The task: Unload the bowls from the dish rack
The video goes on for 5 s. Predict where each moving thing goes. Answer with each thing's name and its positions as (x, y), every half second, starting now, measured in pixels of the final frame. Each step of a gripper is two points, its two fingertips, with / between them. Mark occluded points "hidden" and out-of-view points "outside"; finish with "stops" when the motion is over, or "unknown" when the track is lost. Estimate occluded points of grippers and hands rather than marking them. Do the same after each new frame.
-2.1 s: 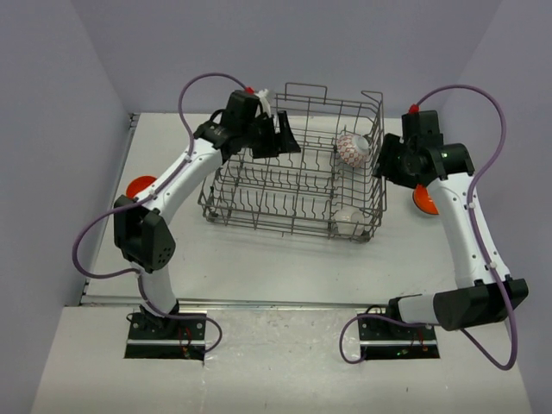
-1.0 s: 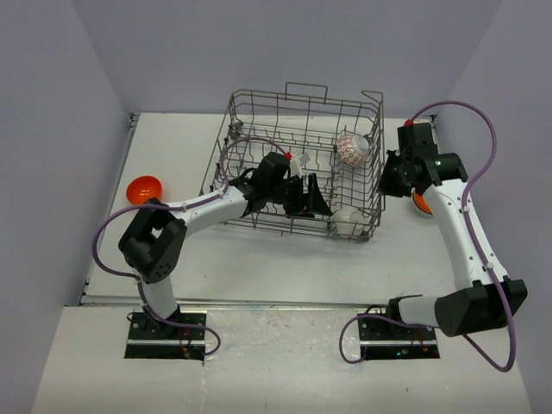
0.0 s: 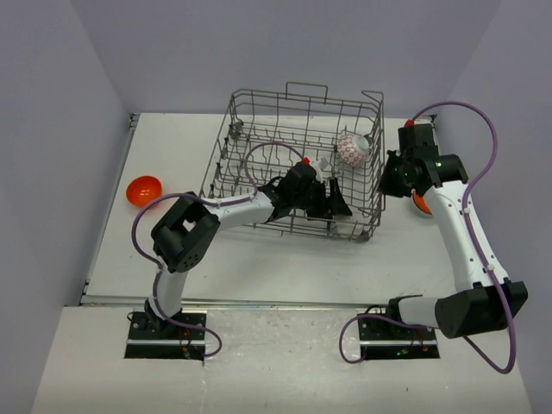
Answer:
red and blue patterned bowl: (353, 149) (358, 149) (360, 149) stops
robot's left gripper: (333, 217)/(351, 213) (339, 214)/(350, 211) (345, 212)/(352, 210) (348, 212)/(353, 210) (353, 212)/(357, 211) (352, 214)/(355, 212) (349, 216)/(353, 214) (348, 215)/(362, 211) (347, 217)/(356, 213) (350, 214)/(350, 214) (353, 218)/(356, 217)

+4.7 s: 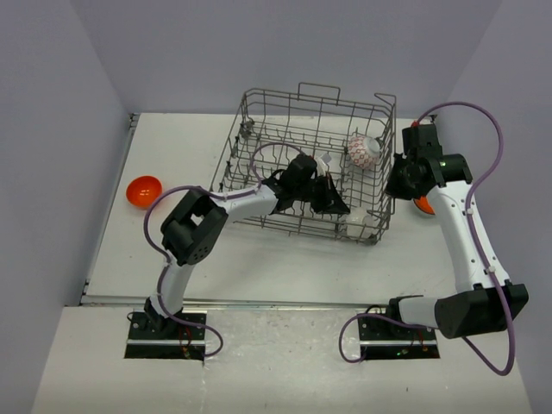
grey wire dish rack: (307, 167) (306, 166) (305, 166) (305, 166) (305, 166) (305, 166) (305, 166) (305, 166) (305, 166) (304, 169) (300, 180)
red and blue patterned bowl: (364, 152) (363, 152) (363, 152) (363, 152) (363, 152) (363, 152) hidden (363, 152) (363, 152) (362, 155) (358, 164)
white bowl: (357, 223) (354, 223) (353, 223) (352, 223) (352, 223) (352, 223) (352, 223) (352, 223) (352, 224) (352, 227) (349, 239)
robot's left gripper: (350, 212)/(350, 212) (350, 212)/(354, 210) (333, 130)/(351, 127) (316, 149)/(330, 144) (305, 138)/(322, 137) (270, 130)/(293, 127) (224, 137)/(249, 130) (198, 139)/(223, 130) (187, 140)/(212, 128) (174, 146)/(197, 133) (166, 148)/(189, 134)
robot's right gripper: (390, 194)/(391, 194) (387, 194)/(388, 194) (386, 194)/(387, 194) (385, 194)/(385, 194) (379, 184)/(393, 190) (357, 146)/(385, 153) (271, 185)/(292, 183) (253, 200)/(270, 199) (245, 204)/(259, 203) (243, 212)/(245, 211) (237, 229)/(239, 228)

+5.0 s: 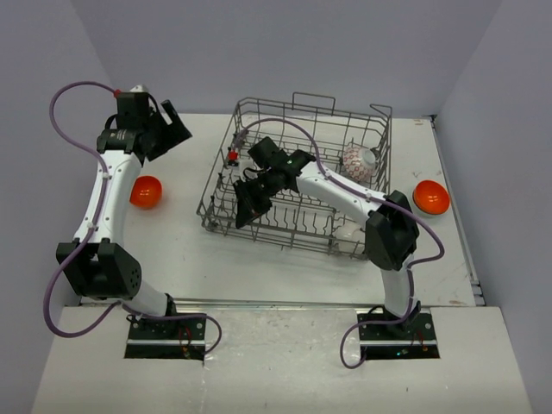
grey wire dish rack: (300, 179) (297, 191) (297, 194) (298, 195) (298, 195) (298, 195) (298, 195) (297, 195) (297, 194) (295, 189) (294, 184)
white bowl: (349, 238) (350, 250) (353, 251) (354, 251) (354, 251) (354, 251) (354, 251) (353, 251) (352, 251) (349, 248) (345, 244)
robot's left gripper: (167, 148)/(190, 134) (163, 148)/(186, 134) (167, 150)/(189, 135) (189, 135)/(207, 123) (245, 136)/(262, 130) (293, 144)/(310, 141) (311, 157)/(329, 155) (316, 163)/(334, 162) (319, 164)/(337, 162) (326, 169)/(342, 167) (332, 168)/(347, 166)
robot's right gripper: (238, 227)/(240, 226) (235, 246)/(237, 246) (240, 250)/(243, 248) (237, 226)/(251, 220) (294, 158)/(314, 159) (347, 151)/(370, 156) (370, 169)/(393, 177) (381, 175)/(392, 180) (386, 179)/(386, 179) (383, 177)/(383, 177) (381, 174)/(381, 175)

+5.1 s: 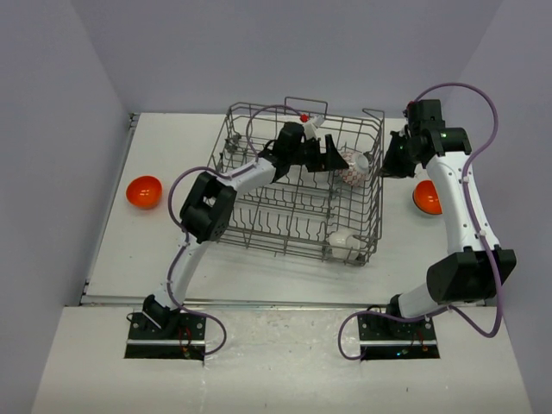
red and blue patterned bowl: (353, 168) (353, 168) (355, 168) (358, 167) (360, 167) (362, 167) (364, 168) (366, 168) (369, 170) stops
robot's left gripper: (333, 169)/(348, 166) (338, 171)/(351, 167) (344, 169)/(355, 164) (347, 165)/(355, 160) (348, 164)/(357, 159) (351, 161)/(355, 157) (352, 162)/(356, 158) (355, 165)/(358, 164) (361, 165)/(362, 164) (361, 167)/(362, 166) (370, 167)/(375, 165)

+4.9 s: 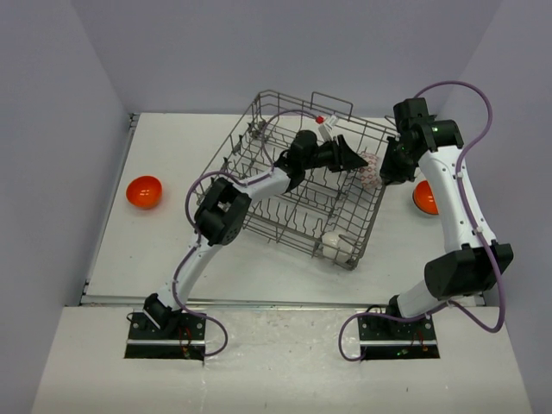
grey wire dish rack: (301, 178) (298, 177) (294, 175) (287, 177) (280, 179) (279, 179) (279, 179) (279, 179) (284, 176) stops
red and blue patterned bowl: (371, 171) (369, 176) (365, 173) (354, 170) (343, 167) (342, 158) (332, 144) (243, 133) (164, 171) (136, 222) (134, 232)
white bowl: (337, 246) (334, 244) (331, 242) (329, 242) (327, 242) (327, 242) (327, 242) (327, 242) (335, 235) stops
robot's left gripper: (363, 167)/(368, 165) (377, 184)/(380, 183) (372, 181)/(374, 180) (354, 175)/(356, 175) (349, 171)/(351, 171) (349, 163)/(351, 163) (345, 148)/(346, 148) (260, 128)/(262, 128) (177, 161)/(180, 160) (151, 216)/(154, 215) (150, 230)/(152, 229)
robot's right gripper: (384, 182)/(384, 182) (380, 180)/(381, 181) (377, 179)/(378, 179) (368, 175)/(368, 175) (363, 173)/(363, 173) (363, 173)/(363, 173) (363, 173)/(363, 173) (364, 173)/(364, 173) (370, 165)/(370, 165) stops

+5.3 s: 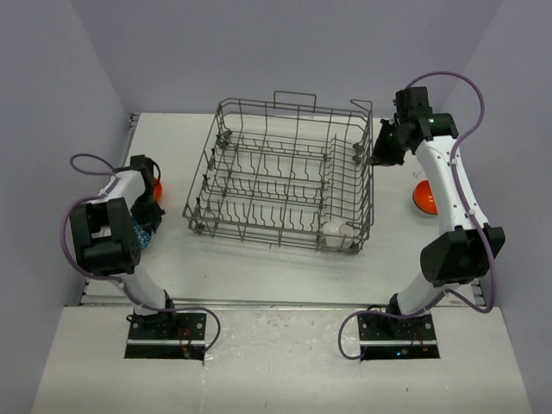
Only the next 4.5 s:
white bowl: (337, 234) (338, 232) (338, 230) (338, 230) (338, 230) (337, 229) (336, 229) (336, 229) (339, 228) (347, 227)
robot's left gripper: (150, 233)/(152, 232) (144, 230)/(157, 223) (167, 181)/(180, 169) (268, 167)/(281, 161) (297, 200)/(312, 196) (312, 218)/(326, 214) (322, 221)/(336, 217) (326, 225)/(340, 221) (332, 224)/(340, 221) (337, 225)/(342, 222)

